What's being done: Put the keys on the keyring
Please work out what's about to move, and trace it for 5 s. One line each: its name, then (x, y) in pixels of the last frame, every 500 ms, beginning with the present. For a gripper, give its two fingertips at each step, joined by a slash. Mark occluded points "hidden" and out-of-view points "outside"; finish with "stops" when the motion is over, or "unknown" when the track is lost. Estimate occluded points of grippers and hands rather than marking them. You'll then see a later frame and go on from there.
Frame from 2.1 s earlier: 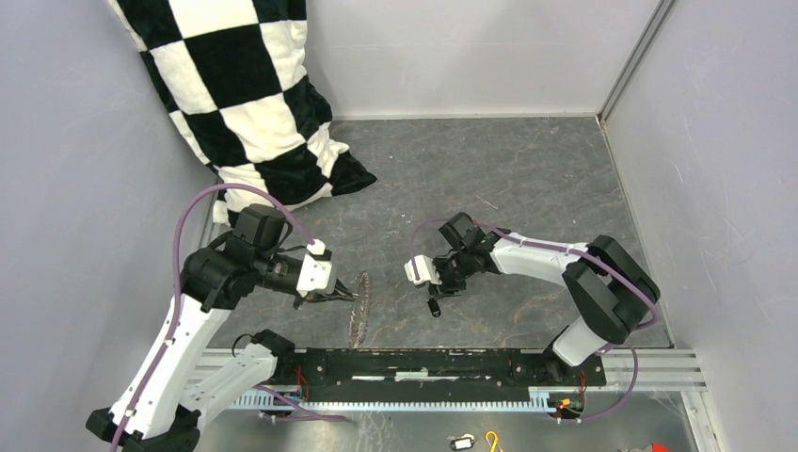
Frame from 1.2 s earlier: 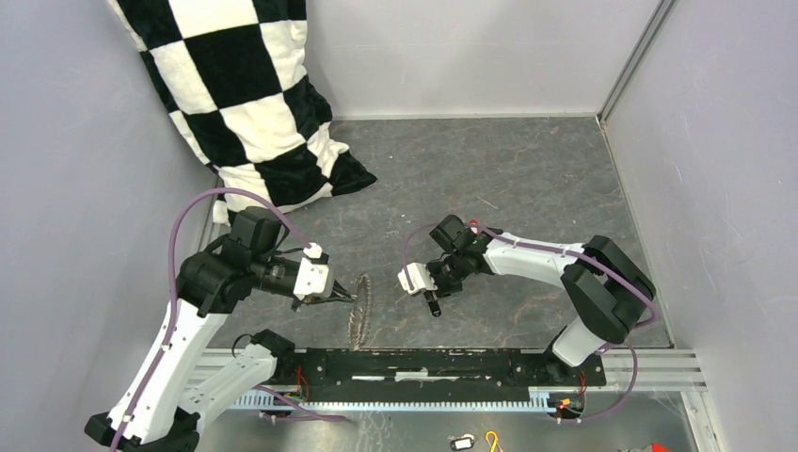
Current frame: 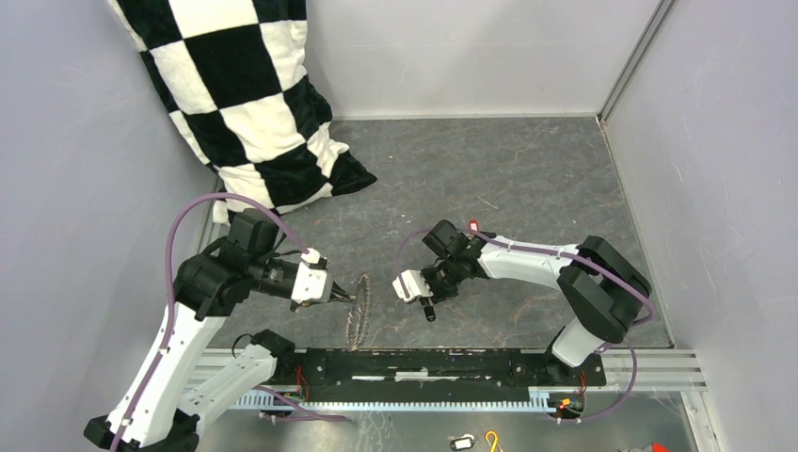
key with black tag: (429, 310) (429, 308) (429, 308) (429, 308) (429, 308) (426, 304) (420, 297) (409, 291) (399, 285) (392, 291) (384, 297)
robot's right gripper: (428, 304)/(424, 297) (424, 300)/(420, 294) (427, 304)/(422, 296) (427, 306)/(422, 298) (425, 304)/(423, 301) (423, 303)/(423, 303) (412, 279)/(412, 279) (404, 268)/(404, 268) (397, 283)/(397, 283) (389, 291)/(389, 291) (382, 297)/(382, 297)

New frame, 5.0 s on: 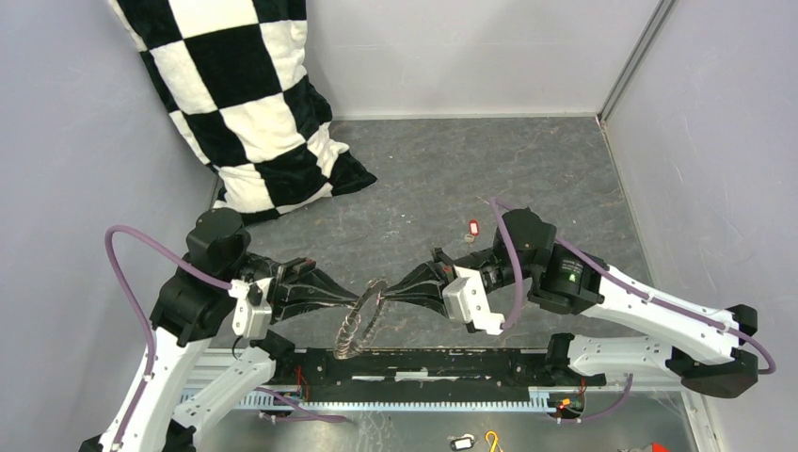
key with black tag: (384, 297) (385, 297) (390, 294) (391, 289) (385, 273) (374, 268) (378, 283) (377, 286) (378, 288) (376, 293) (374, 300)
robot's right gripper: (382, 297)/(382, 297) (383, 296)/(383, 296) (390, 289)/(390, 289) (391, 287)/(391, 287) (388, 265)/(388, 265) (374, 267)/(374, 267) (380, 290)/(380, 290) (377, 298)/(377, 298) (372, 303)/(372, 303) stops

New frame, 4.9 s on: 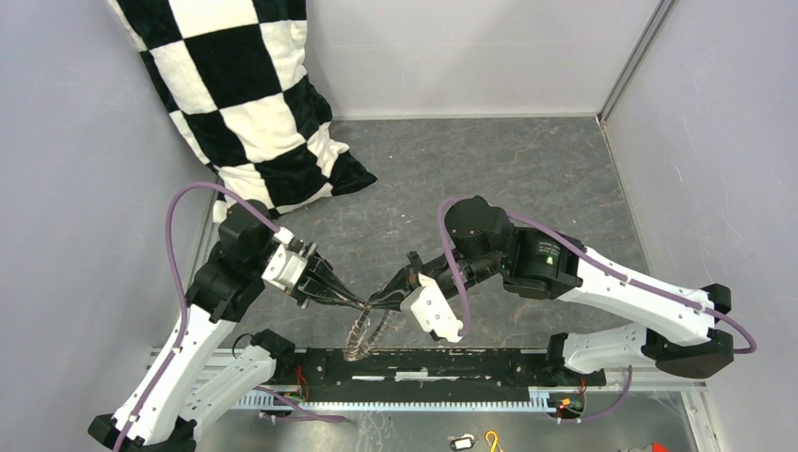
large metal keyring: (367, 328) (367, 331) (367, 331) (367, 329) (368, 323) (369, 320) (370, 310) (376, 314) (373, 312) stops
robot's right gripper: (369, 306)/(369, 306) (367, 306)/(367, 306) (363, 307)/(363, 307) (359, 297)/(359, 297) (362, 292)/(362, 292) (364, 294)/(364, 294) (365, 291)/(365, 291) (366, 292)/(366, 292) (365, 294)/(365, 294) (360, 292)/(360, 292) (355, 285)/(351, 272)

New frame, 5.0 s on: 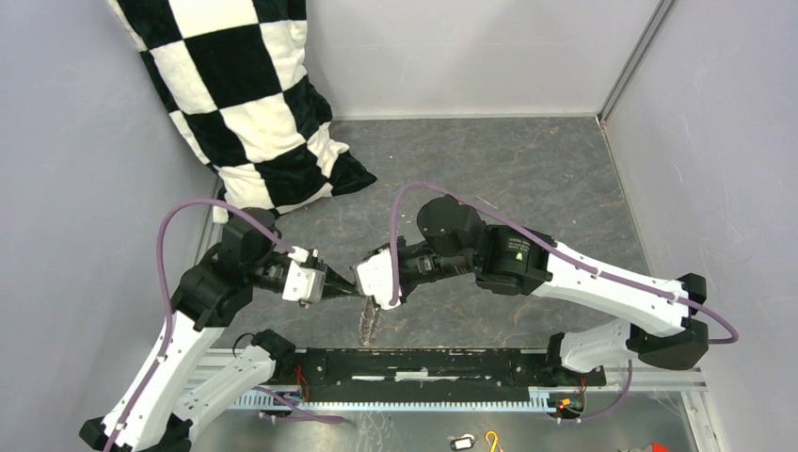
large metal keyring: (370, 308) (376, 301) (378, 299) (378, 295) (377, 288) (375, 279) (377, 278) (377, 293) (373, 282) (375, 290) (374, 299)
key with black tag: hidden hidden (365, 281) (365, 277) (365, 271) stops
robot's left gripper: (367, 294)/(367, 294) (369, 287)/(369, 287) (370, 286)/(370, 286) (370, 284)/(370, 284) (370, 274)/(370, 274) (368, 269)/(368, 269) (369, 269)/(369, 269) (370, 269)/(370, 269) (370, 269)/(370, 269) (370, 274)/(370, 274) (369, 276)/(369, 276)
robot's right gripper: (355, 284)/(351, 269) (359, 261)/(356, 237) (364, 265)/(361, 245) (383, 278)/(384, 255) (375, 282)/(379, 265) (371, 273)/(371, 272) (376, 273)/(376, 273) (383, 276)/(383, 276) (381, 295)/(380, 271) (363, 271)/(363, 253) (365, 274)/(364, 265)

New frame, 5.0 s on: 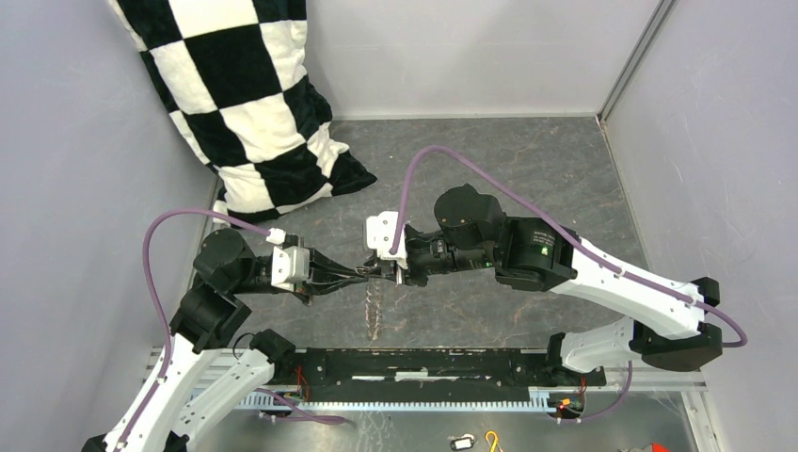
key with black tag: (364, 270) (363, 270) (363, 271) (364, 272) (370, 274) (370, 283) (369, 290) stops
robot's left gripper: (369, 276)/(369, 276) (369, 276)/(369, 276) (369, 277)/(369, 277) (368, 279)/(368, 279) (366, 275)/(366, 285) (356, 248)/(362, 285) (364, 274)/(361, 300) (365, 277)/(361, 304) (366, 286)/(364, 298) (364, 292)/(364, 292) (363, 294)/(363, 294)
robot's right gripper: (365, 274)/(364, 266) (365, 273)/(365, 269) (364, 273)/(364, 273) (363, 276)/(363, 276) (371, 270)/(371, 270) (376, 274)/(376, 274) (374, 289)/(374, 289) (372, 296)/(372, 296) (369, 297)/(369, 297) (370, 295)/(370, 295) (370, 284)/(370, 284)

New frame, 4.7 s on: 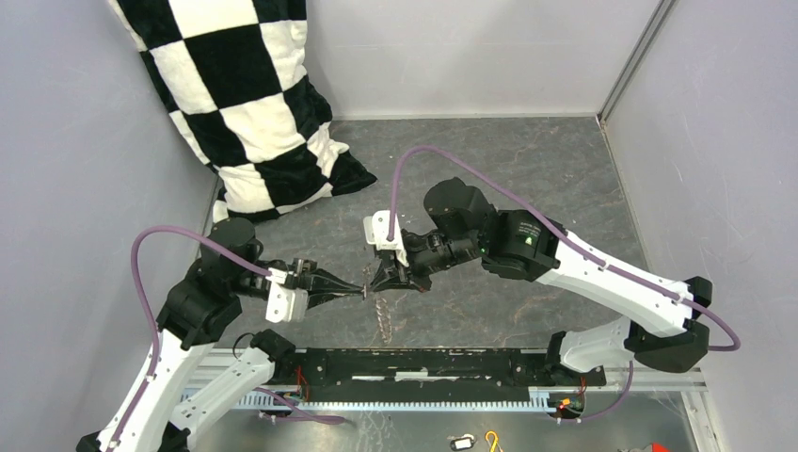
large metal keyring: (380, 303) (373, 306) (376, 301) (376, 296) (375, 290) stops
key with black tag: (365, 292) (366, 291) (367, 286) (368, 281) stops
robot's left gripper: (363, 293)/(363, 293) (362, 294)/(362, 294) (361, 293)/(361, 293) (360, 299)/(360, 299) (358, 265)/(358, 274) (368, 251)/(370, 267) (370, 259)/(370, 264) (369, 264)/(369, 264) (369, 268)/(369, 268) stops
robot's right gripper: (371, 285)/(371, 285) (369, 283)/(369, 283) (371, 282)/(371, 282) (369, 270)/(369, 270) (373, 266)/(373, 266) (371, 263)/(371, 263) (371, 261)/(371, 261) (369, 262)/(369, 262) (370, 264)/(371, 242) (370, 270)/(370, 254) (371, 273)/(371, 263)

